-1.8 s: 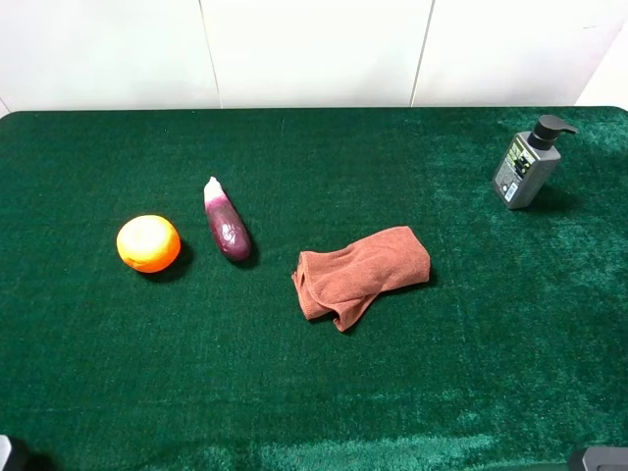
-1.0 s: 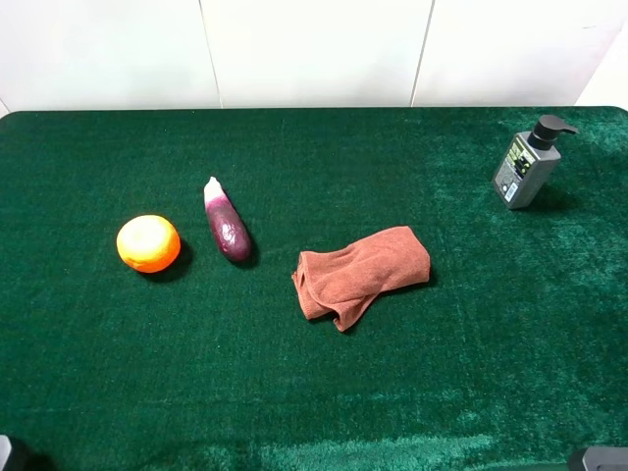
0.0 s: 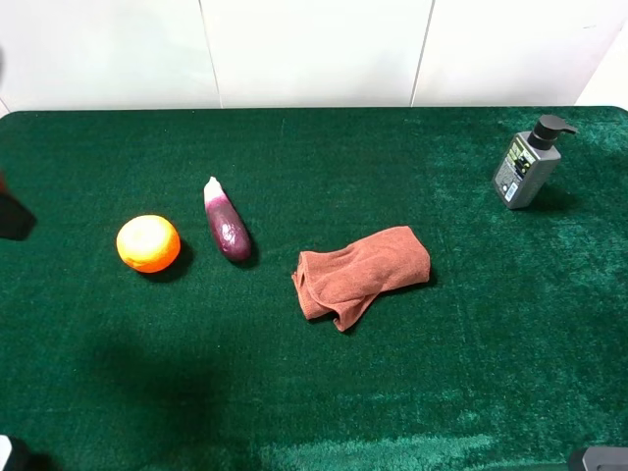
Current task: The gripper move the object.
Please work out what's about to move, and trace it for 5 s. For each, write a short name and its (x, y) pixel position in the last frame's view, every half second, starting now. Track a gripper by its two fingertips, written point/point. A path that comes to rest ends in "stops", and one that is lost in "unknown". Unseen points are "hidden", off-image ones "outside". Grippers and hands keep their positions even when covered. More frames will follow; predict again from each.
round orange fruit: (148, 243) (148, 243) (148, 243) (148, 243) (148, 243) (150, 245) (151, 243) (148, 235) (145, 227) (141, 189) (163, 135)
black robot gripper: (29, 232)/(27, 224) (78, 242)/(75, 229) (121, 251)/(117, 233) (146, 256)/(138, 229) (171, 262)/(159, 226) (172, 265)/(162, 229) (170, 264)/(162, 229) (169, 258)/(160, 222) (167, 251)/(158, 215) (167, 215)/(156, 178) (191, 160)/(178, 125)

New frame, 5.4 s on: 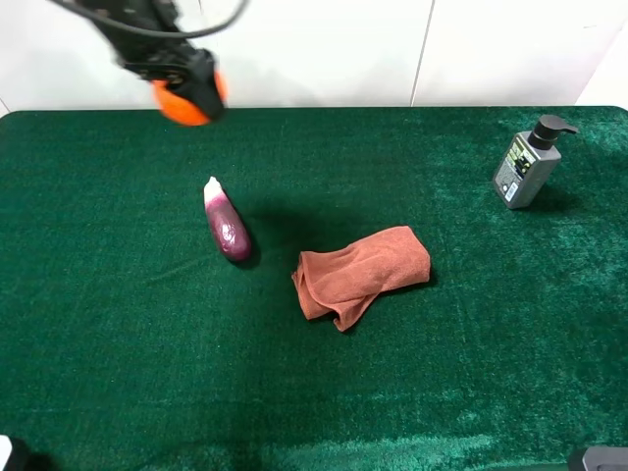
round orange fruit: (189, 92) (290, 95) (380, 107) (437, 125) (452, 135) (443, 149) (444, 152) (450, 155) (452, 161) stops
black robot gripper: (218, 115)/(203, 82) (316, 116)/(297, 87) (404, 128)/(380, 102) (460, 152)/(432, 120) (473, 167)/(447, 127) (465, 178)/(439, 139) (467, 182)/(439, 143) (475, 185)/(445, 146) (478, 190)/(446, 150) (481, 191)/(441, 145) (483, 187)/(443, 144)

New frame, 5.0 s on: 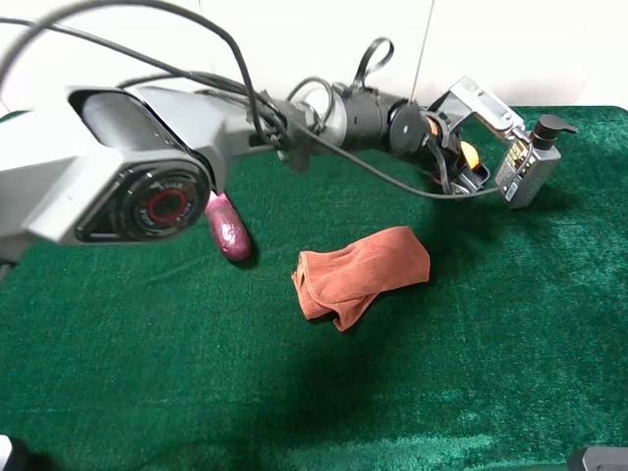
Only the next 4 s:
black robot gripper: (483, 187)/(443, 144) (480, 177)/(442, 139) (444, 142)/(416, 108) (402, 94)/(384, 71) (352, 53)/(344, 40) (159, 129)/(159, 112) (43, 175)/(47, 155) outside outside

